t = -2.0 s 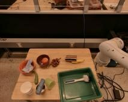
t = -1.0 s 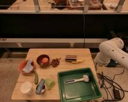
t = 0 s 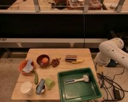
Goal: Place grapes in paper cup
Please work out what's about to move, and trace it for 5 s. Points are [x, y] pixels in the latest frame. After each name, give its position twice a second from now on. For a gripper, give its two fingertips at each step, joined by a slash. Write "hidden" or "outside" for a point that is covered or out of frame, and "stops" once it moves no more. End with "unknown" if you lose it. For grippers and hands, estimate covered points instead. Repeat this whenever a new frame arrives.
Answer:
robot's right gripper: [99, 72]/[95, 60] [99, 72]/[96, 60] [97, 71]/[94, 59] [82, 66]/[79, 55] [71, 65]/[67, 54] [71, 65]/[67, 54] [63, 65]/[59, 54] [57, 64]/[53, 55] [57, 65]/[52, 56] [57, 65]/[52, 57] [56, 66]/[51, 58]

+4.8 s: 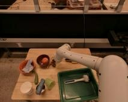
bunch of red grapes: [55, 63] [55, 63] [55, 63] [54, 63] [53, 61] [47, 63] [39, 66] [30, 69] [30, 72] [24, 78] [18, 84]
robot's right gripper: [56, 66]/[51, 58] [56, 66]/[51, 58] [55, 65]/[52, 59] [53, 63]/[53, 63] [53, 59]/[53, 59] [50, 58]/[50, 57] [40, 62]/[39, 62] [31, 65]/[30, 64] [32, 66]/[31, 65] [23, 75]/[22, 74] [18, 79]/[17, 79]

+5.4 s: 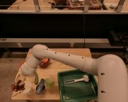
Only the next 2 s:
bunch of red grapes: [18, 87] [20, 88] [22, 88] [24, 86] [24, 85]
robot's right gripper: [17, 83]/[16, 82] [19, 85]/[18, 85] [21, 85]/[20, 84] [26, 84]/[20, 80] [30, 85]/[16, 76]

